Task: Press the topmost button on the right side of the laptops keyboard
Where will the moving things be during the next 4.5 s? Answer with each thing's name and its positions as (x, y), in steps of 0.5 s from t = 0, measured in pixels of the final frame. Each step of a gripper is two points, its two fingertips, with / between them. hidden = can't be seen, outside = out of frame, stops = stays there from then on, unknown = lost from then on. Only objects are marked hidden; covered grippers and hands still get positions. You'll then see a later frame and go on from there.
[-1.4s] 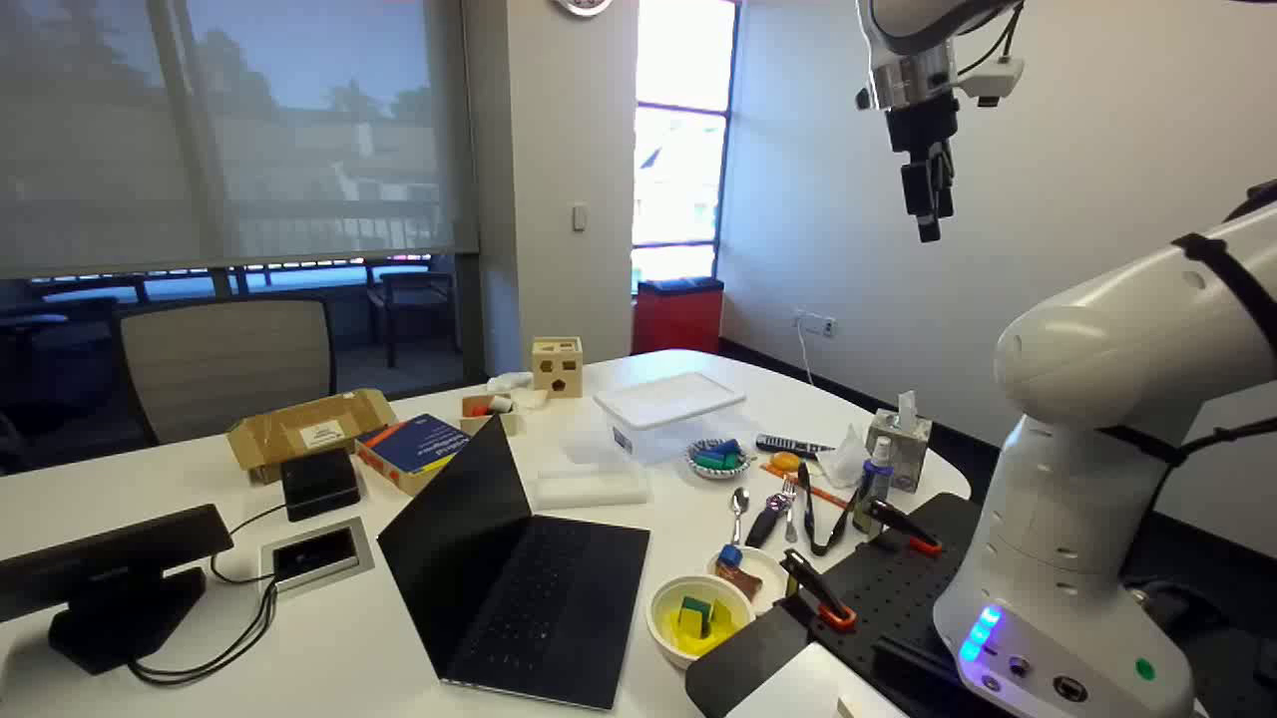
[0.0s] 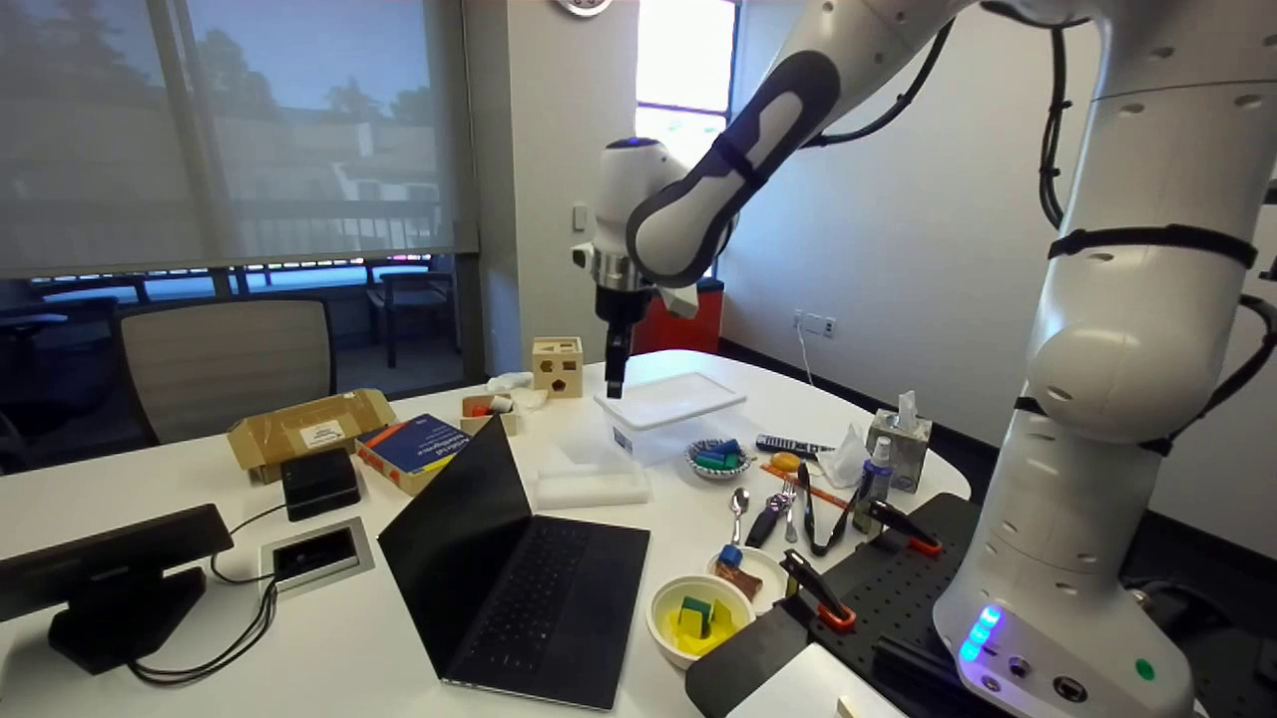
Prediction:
gripper: (619, 361)/(615, 392) (583, 442)/(582, 460) (561, 479)/(561, 479) (555, 501)/(555, 501) (544, 519)/(544, 519) (541, 524)/(541, 524) (543, 534)/(543, 534) (543, 533)/(543, 533) (538, 515)/(538, 515) (540, 468)/(540, 476)

